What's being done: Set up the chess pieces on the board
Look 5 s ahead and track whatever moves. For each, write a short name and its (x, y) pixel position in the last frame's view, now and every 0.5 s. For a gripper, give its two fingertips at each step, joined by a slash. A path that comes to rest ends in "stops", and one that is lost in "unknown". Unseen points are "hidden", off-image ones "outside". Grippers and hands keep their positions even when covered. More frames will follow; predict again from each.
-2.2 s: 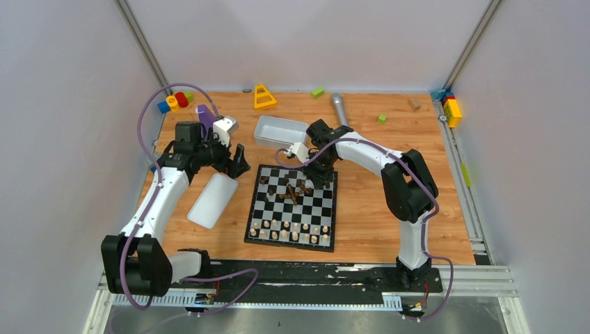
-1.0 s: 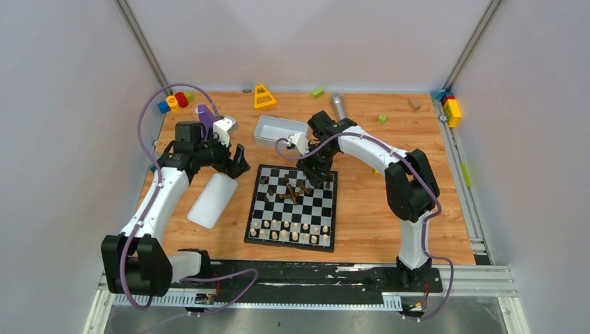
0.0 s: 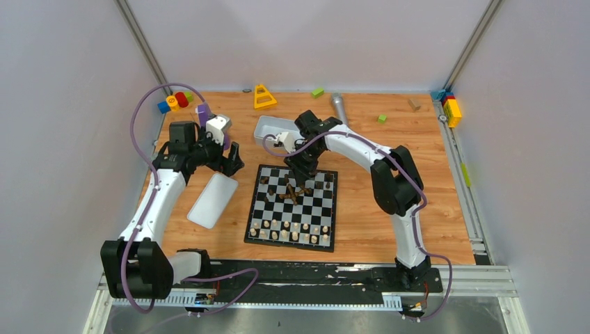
dark brown chess piece: (301, 186) (300, 184) (298, 180) (293, 174) stops
robot's left gripper: (224, 153)/(243, 164) (223, 153)/(243, 164) (225, 153)/(244, 164) (242, 152)/(256, 169) (257, 155)/(267, 174) (260, 156)/(269, 175) (250, 156)/(262, 176) (249, 160)/(261, 179) stops
robot's right gripper: (298, 183)/(300, 177) (297, 180)/(298, 178) (296, 176)/(297, 174) (291, 171)/(293, 169) (296, 182)/(296, 181) (306, 176)/(307, 174) (312, 169)/(313, 167) stops

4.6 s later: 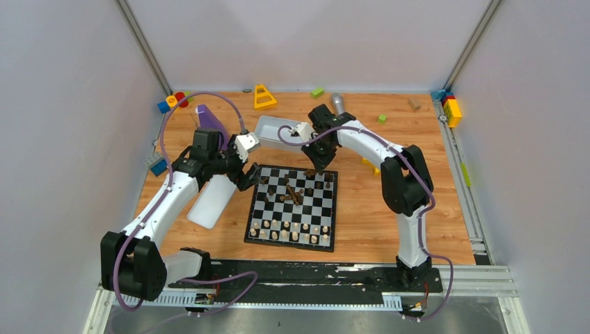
robot's left gripper: (249, 162)/(261, 181) (249, 161)/(261, 181) (248, 162)/(261, 181) (248, 162)/(261, 181) (248, 162)/(260, 181) (253, 160)/(264, 179) (265, 143)/(275, 159) (265, 146)/(275, 162) (263, 147)/(273, 164) (259, 148)/(270, 166) (255, 148)/(267, 167)
robot's right gripper: (318, 170)/(320, 168) (314, 168)/(315, 166) (305, 171)/(306, 169) (308, 171)/(309, 169) (310, 172)/(311, 170) (312, 171)/(313, 169) (311, 165)/(312, 163) (315, 162)/(316, 160) (317, 165)/(319, 163) (311, 171)/(313, 169) (309, 174)/(310, 172)

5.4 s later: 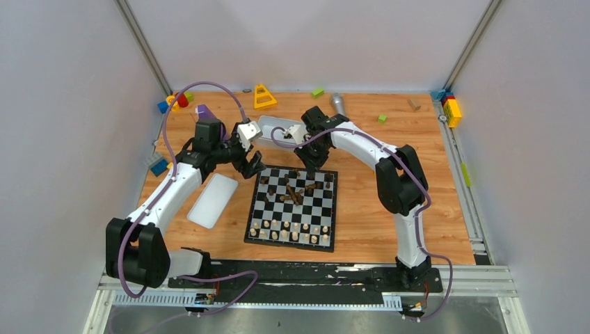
robot's left gripper: (255, 148)/(266, 167) (254, 150)/(266, 169) (254, 150)/(266, 169) (253, 151)/(265, 170) (248, 152)/(261, 171) (243, 154)/(257, 173) (242, 155)/(256, 174) (237, 154)/(252, 172) (227, 155)/(243, 171) stops
robot's right gripper: (311, 173)/(313, 171) (311, 172)/(313, 171) (311, 173)/(313, 170) (308, 172)/(314, 165) (306, 178)/(310, 172) (306, 186)/(309, 180) (305, 187)/(308, 181) (293, 178)/(297, 170) (285, 179)/(290, 171) (284, 176)/(285, 174) (283, 168)/(284, 167)

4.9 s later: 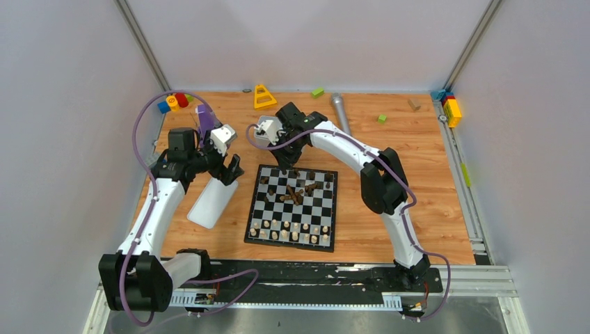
robot's left gripper: (227, 155)/(243, 171) (229, 156)/(245, 172) (231, 158)/(246, 174) (231, 158)/(246, 174) (231, 157)/(247, 174) (234, 160)/(248, 176) (235, 161)/(249, 177) (235, 153)/(249, 167) (236, 146)/(250, 156) stops
robot's right gripper: (282, 169)/(283, 167) (286, 166)/(288, 164) (298, 167)/(299, 165) (296, 164)/(297, 163) (296, 164)/(298, 162) (296, 164)/(298, 163) (296, 166)/(298, 164) (297, 166)/(298, 164) (299, 167)/(300, 166) stops

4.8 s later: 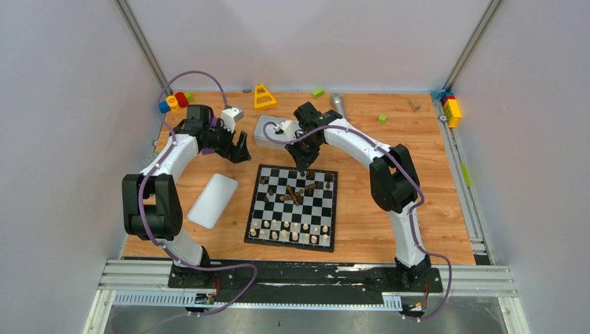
robot's left gripper: (236, 148)/(250, 158) (236, 148)/(250, 158) (236, 148)/(250, 158) (236, 149)/(250, 158) (236, 149)/(250, 158) (235, 148)/(250, 158) (254, 161)/(265, 175) (261, 165)/(270, 178) (272, 182)/(278, 195) (272, 185)/(275, 192) (274, 190)/(275, 190)
robot's right gripper: (300, 170)/(301, 168) (300, 170)/(301, 168) (300, 171)/(301, 169) (300, 171)/(301, 169) (299, 172)/(302, 167) (296, 170)/(302, 162) (301, 162)/(306, 155) (319, 165)/(324, 159) stops

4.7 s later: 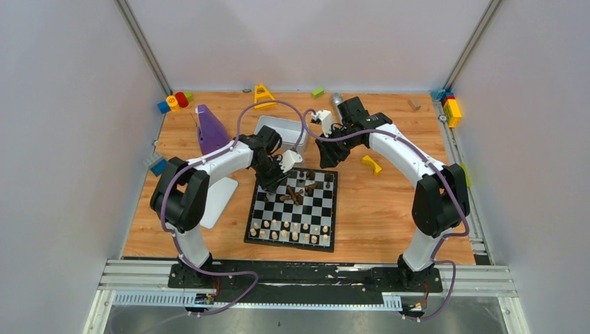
dark chess pawn: (271, 193) (274, 183) stops
dark brown chess piece: hidden (264, 180) (264, 180) (264, 180) (264, 180) (264, 180) (264, 180) (264, 178) (269, 164) (275, 162) (276, 163)
robot's left gripper: (273, 188)/(275, 193) (276, 184)/(277, 185) (279, 179)/(280, 180) (276, 179)/(277, 180) (268, 170)/(276, 183) (260, 175)/(267, 184) (262, 178)/(266, 183) (262, 179)/(264, 181) (268, 163)/(269, 165) (275, 163)/(276, 165) (276, 164)/(277, 166)
robot's right gripper: (322, 166)/(326, 161) (322, 166)/(327, 161) (325, 163)/(330, 158) (325, 164)/(330, 158) (325, 164)/(330, 159) (325, 164)/(330, 159) (325, 164)/(330, 159) (323, 163)/(328, 158) (299, 150)/(302, 147) (284, 155)/(286, 154) (277, 162)/(278, 161)

